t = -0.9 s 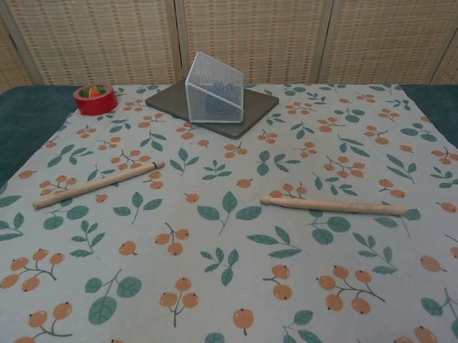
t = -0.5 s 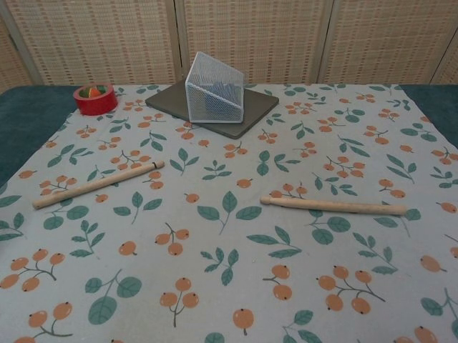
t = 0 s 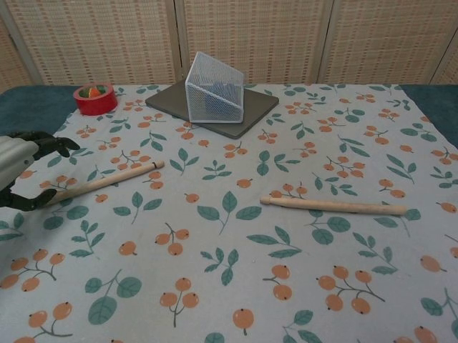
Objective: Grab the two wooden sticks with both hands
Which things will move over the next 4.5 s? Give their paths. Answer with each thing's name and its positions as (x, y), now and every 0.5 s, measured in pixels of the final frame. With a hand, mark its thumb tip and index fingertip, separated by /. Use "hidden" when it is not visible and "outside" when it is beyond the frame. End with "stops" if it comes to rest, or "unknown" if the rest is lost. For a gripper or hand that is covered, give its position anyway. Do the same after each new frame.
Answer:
wooden drumstick with black ring: (99, 184) (99, 184) (99, 183) (95, 173) (75, 159) (63, 156) (60, 154) (54, 135) (78, 126) (122, 133)
plain wooden drumstick: (333, 207) (333, 207) (333, 207) (333, 207) (333, 207) (331, 207) (326, 214) (312, 195) (273, 171) (229, 159)
left robot hand: (55, 191)/(68, 156) (69, 199)/(70, 177) (66, 200)/(66, 183) (59, 193)/(54, 181) (36, 182)/(26, 171) (22, 179)/(13, 168) (19, 177)/(10, 167) (12, 161)/(4, 150) (35, 154)/(25, 141) (77, 162)/(63, 148)
right robot hand: outside outside outside outside (416, 214)/(389, 188) (377, 222)/(360, 203) (362, 225)/(354, 211) (350, 208)/(343, 197) (315, 189)/(309, 178) (276, 181)/(270, 166)

